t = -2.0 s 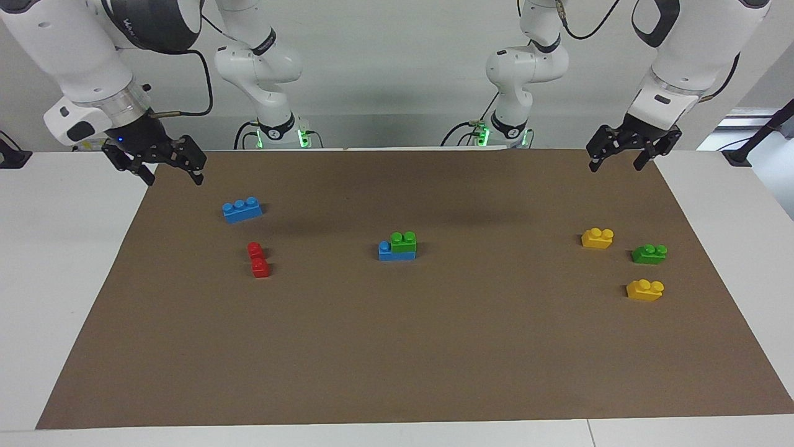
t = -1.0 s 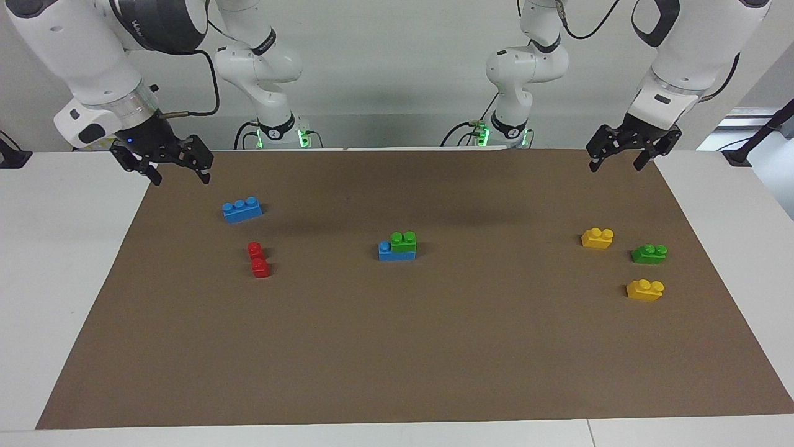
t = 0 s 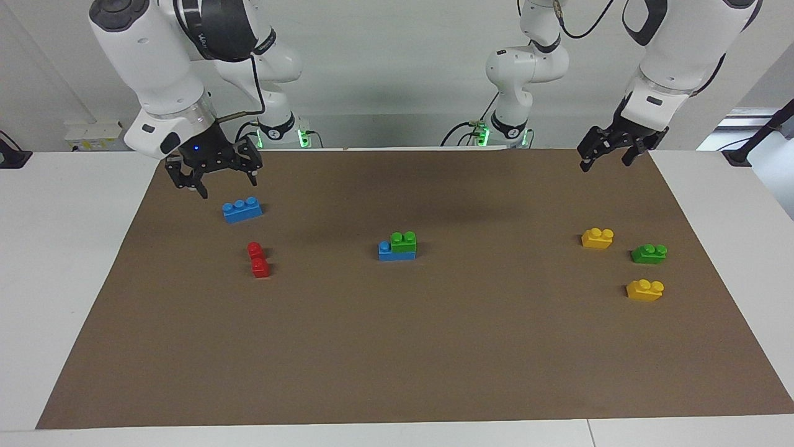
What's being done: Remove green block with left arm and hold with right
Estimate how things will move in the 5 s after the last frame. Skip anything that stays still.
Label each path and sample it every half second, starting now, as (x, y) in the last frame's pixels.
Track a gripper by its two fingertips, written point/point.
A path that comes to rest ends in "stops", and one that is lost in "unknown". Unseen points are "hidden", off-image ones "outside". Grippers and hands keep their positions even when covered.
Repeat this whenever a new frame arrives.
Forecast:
robot's left gripper: (587, 168)/(626, 162) (570, 171)/(604, 158) (542, 172)/(564, 150) (522, 174)/(535, 147) (495, 179)/(498, 152) (471, 183)/(467, 158) (437, 199)/(433, 174) (424, 213)/(419, 187) (422, 226)/(415, 200) (423, 235)/(414, 208) (421, 249)/(412, 221)
robot's right gripper: (207, 194)/(253, 183) (230, 224)/(269, 202) (264, 249)/(289, 218) (312, 263)/(325, 233) (343, 261)/(352, 233) (357, 264)/(360, 238) (377, 261)/(378, 236) (381, 260)/(381, 235) (383, 264)/(383, 239) (387, 265)/(387, 241) (388, 265)/(388, 244)

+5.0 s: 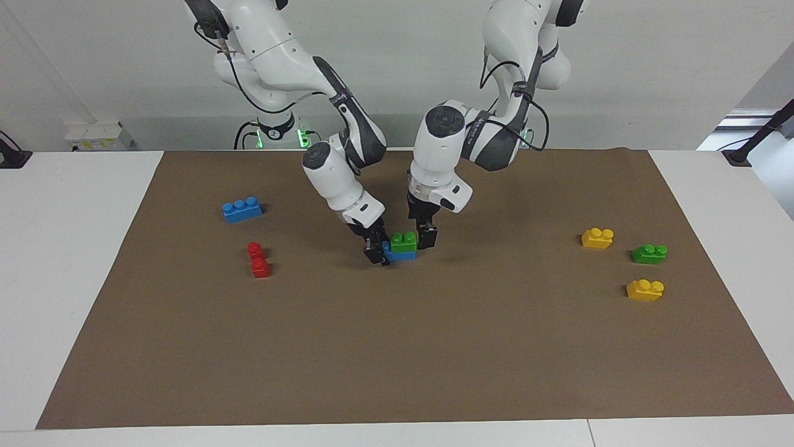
green block: (403, 242) (403, 241) (402, 242) (401, 242) (402, 242) (405, 239) (418, 232) (447, 242) (493, 254) (540, 259) (572, 261)
long blue block: (397, 252) (397, 251) (396, 252) (396, 253) (396, 253) (396, 253) (396, 252) (396, 249) (366, 248) (302, 253) (235, 266)
robot's left gripper: (422, 249)/(412, 221) (420, 250)/(410, 222) (417, 253)/(406, 226) (412, 255)/(403, 231) (409, 250)/(406, 239) (411, 246)/(408, 236) (427, 241)/(423, 230) (455, 251)/(451, 240) (500, 263)/(497, 251) (551, 269)/(548, 257) (584, 271)/(582, 260)
robot's right gripper: (388, 265)/(388, 244) (389, 261)/(389, 250) (388, 261)/(389, 252) (388, 261)/(388, 252) (388, 262)/(388, 253) (388, 262)/(388, 253) (388, 262)/(388, 253) (387, 259)/(389, 249) (359, 256)/(363, 245) (288, 259)/(296, 248) (222, 268)/(234, 259)

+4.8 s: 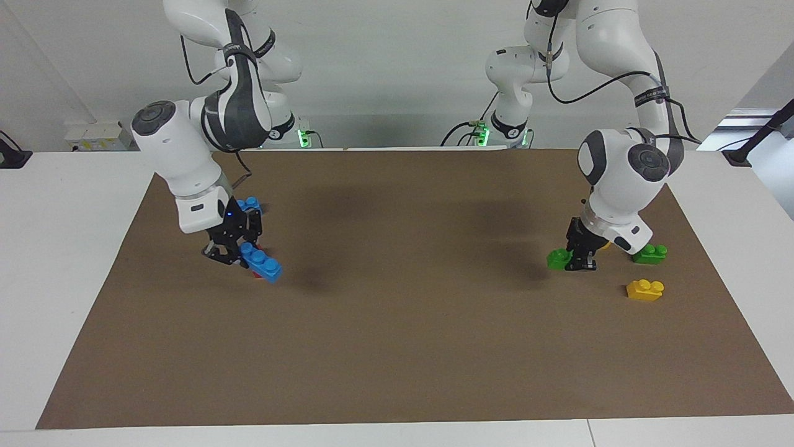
green block: (562, 260) (582, 263) (589, 268) (590, 271) (592, 275) stops
long blue block: (259, 261) (207, 271) (197, 284) (200, 292) (203, 300) stops
robot's left gripper: (571, 269)/(569, 258) (592, 273)/(589, 262) (597, 278)/(595, 267) (600, 282)/(599, 271) (601, 284)/(600, 274) (600, 287)/(600, 277) (598, 287)/(599, 276) (602, 288)/(604, 261) (609, 273)/(614, 246) (610, 251)/(631, 232) (613, 228)/(645, 217)
robot's right gripper: (246, 266)/(257, 255) (197, 269)/(211, 262) (193, 278)/(208, 275) (192, 296)/(207, 294) (198, 297)/(213, 295) (202, 295)/(216, 294) (199, 292)/(224, 290) (189, 291)/(227, 288) (182, 267)/(221, 265) (189, 232)/(230, 229) (190, 202)/(232, 198)

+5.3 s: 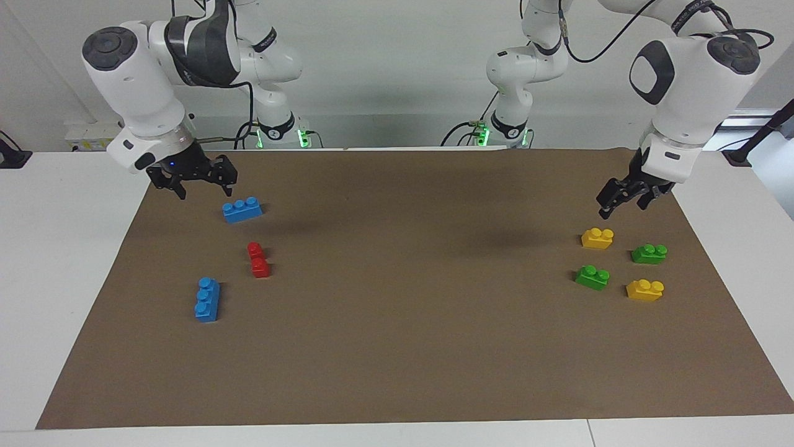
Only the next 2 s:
robot's left gripper: (606, 215)/(641, 206) (594, 196)/(634, 191) (595, 186)/(635, 183) (596, 178)/(637, 176) (595, 177)/(635, 175)
robot's right gripper: (185, 196)/(228, 193) (174, 195)/(218, 194) (170, 184)/(214, 183) (159, 183)/(203, 184) (159, 183)/(203, 184)

